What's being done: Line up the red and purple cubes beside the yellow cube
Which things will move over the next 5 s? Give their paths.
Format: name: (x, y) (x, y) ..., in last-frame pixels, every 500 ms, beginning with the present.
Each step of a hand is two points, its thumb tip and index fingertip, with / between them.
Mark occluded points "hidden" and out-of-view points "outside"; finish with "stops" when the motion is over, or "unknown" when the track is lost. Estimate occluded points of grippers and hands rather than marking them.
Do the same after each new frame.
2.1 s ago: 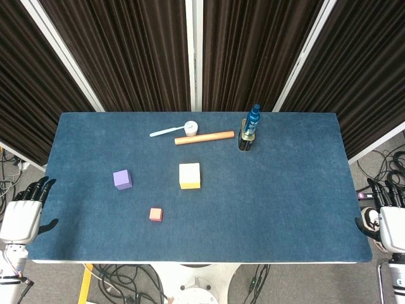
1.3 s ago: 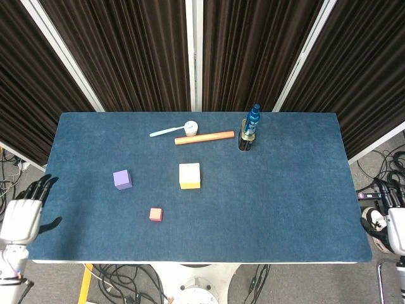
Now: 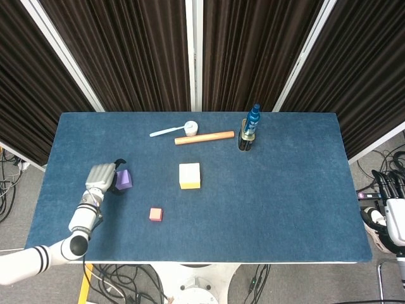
purple cube: (123, 179) (122, 179) (130, 172) (158, 175) (165, 179) (169, 178) (172, 179) (173, 179) (173, 178) (177, 178) (179, 178)
left robot hand: (123, 193)/(126, 162) (122, 189)/(121, 169) (129, 181)/(130, 162) (155, 184)/(159, 165) (163, 188)/(166, 168) (166, 187)/(170, 168) (169, 186)/(173, 165) (165, 184)/(172, 155) (154, 181)/(165, 150) (168, 182)/(178, 148) (159, 179)/(173, 148)
right robot hand: (361, 211)/(373, 170) (360, 212)/(371, 171) (362, 213)/(373, 172) (375, 217)/(383, 175) (378, 220)/(387, 177) (382, 221)/(390, 177) (386, 222)/(393, 178) stops

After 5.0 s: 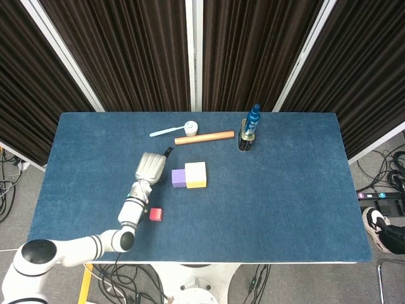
red cube: (156, 214) (156, 214) (156, 214) (156, 214) (154, 208) (152, 185) (159, 180) (163, 181) stops
left robot hand: (158, 179)/(173, 148) (156, 203)/(163, 179) (157, 225)/(165, 201) (156, 224)/(162, 208) (154, 215)/(159, 202) (152, 193)/(156, 179) (161, 188)/(163, 174) (164, 188)/(166, 175) (165, 188)/(167, 175) (160, 189)/(166, 168) (155, 188)/(162, 159)
right robot hand: (388, 222)/(396, 178) (373, 216)/(383, 175) (371, 215)/(380, 175) (370, 215)/(379, 175) (372, 216)/(381, 175) (375, 217)/(384, 176) (380, 219)/(388, 177) (383, 220)/(391, 177) stops

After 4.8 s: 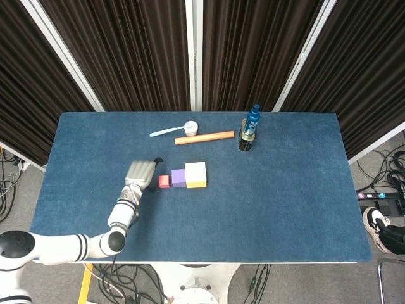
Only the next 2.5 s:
left robot hand: (155, 189)/(163, 161) (156, 186)/(162, 156) (156, 185)/(163, 155) (158, 184)/(163, 152) (164, 184)/(170, 152) (158, 182)/(164, 149)

